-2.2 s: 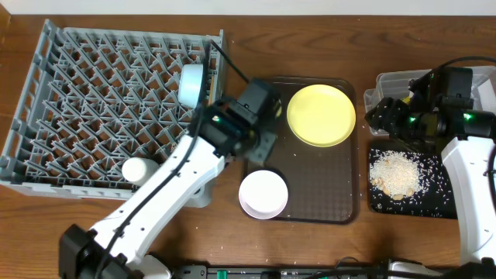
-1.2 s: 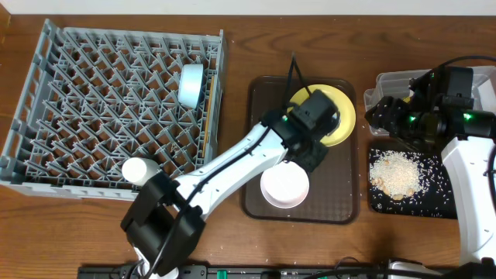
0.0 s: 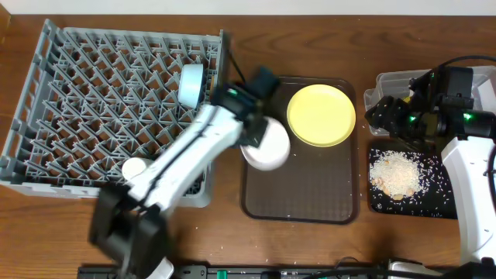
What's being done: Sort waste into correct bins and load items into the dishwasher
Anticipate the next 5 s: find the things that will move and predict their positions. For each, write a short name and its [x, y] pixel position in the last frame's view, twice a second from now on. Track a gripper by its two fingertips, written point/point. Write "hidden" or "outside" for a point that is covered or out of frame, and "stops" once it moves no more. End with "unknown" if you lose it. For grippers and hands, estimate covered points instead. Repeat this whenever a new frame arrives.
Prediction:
pale pink bowl: [265, 144] [157, 95] [153, 124] [155, 121] [159, 120] [169, 123] [184, 131] hidden hidden hidden [191, 139]
yellow plate: [321, 115] [321, 115] [321, 115] [321, 115] [321, 115] [321, 115] [321, 115] [321, 115] [318, 115] [305, 115] [292, 115]
robot's left gripper: [243, 132]/[244, 133] [145, 93]/[147, 94] [144, 120]/[146, 120] [152, 116]/[153, 117] [153, 114]/[154, 115] [167, 116]/[168, 117] [186, 131]/[200, 137] [214, 128]/[237, 133] [189, 103]/[220, 99] [204, 104]/[232, 108] [221, 112]/[246, 117]
robot's right gripper: [367, 114]/[391, 129] [367, 114]/[391, 129] [367, 114]/[391, 129] [367, 114]/[391, 129] [367, 114]/[391, 129] [367, 114]/[391, 129] [367, 113]/[391, 128] [351, 119]/[375, 127] [330, 140]/[352, 151] [329, 143]/[330, 143] [322, 126]/[322, 126]

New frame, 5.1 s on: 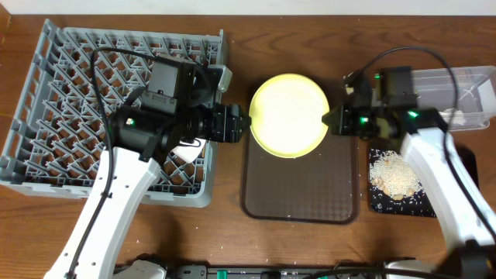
yellow plate: [289, 115] [274, 119] [257, 122] [162, 78] [174, 85] hidden hidden [150, 105] stops
robot's left gripper: [226, 114]/[251, 119] [247, 119]/[255, 122] [223, 116]/[226, 117] [135, 83]/[139, 83] [153, 80]/[156, 81] [152, 81]/[166, 87] [150, 88]/[191, 97] [153, 99]/[200, 112] stops
robot's right gripper: [323, 118]/[323, 118] [314, 118]/[314, 118] [323, 112]/[343, 109] [389, 103]/[414, 117] [388, 108]/[414, 123] [388, 109]/[414, 124] [350, 111]/[383, 116] [309, 130]/[339, 124] [313, 128]/[343, 123] [355, 137]/[402, 124] [353, 167]/[396, 159]

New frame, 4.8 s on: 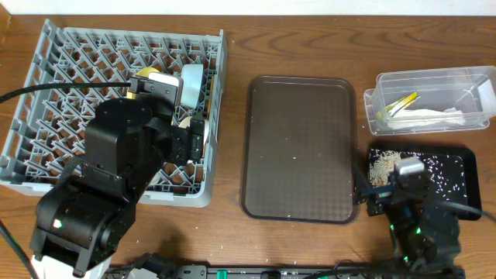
robot's left gripper: [155, 99]/[202, 111] [155, 99]/[203, 112] [155, 99]/[203, 112] [155, 99]/[203, 112] [147, 100]/[195, 111] [111, 126]/[158, 125] [117, 155]/[157, 149] [128, 161]/[164, 154] stops

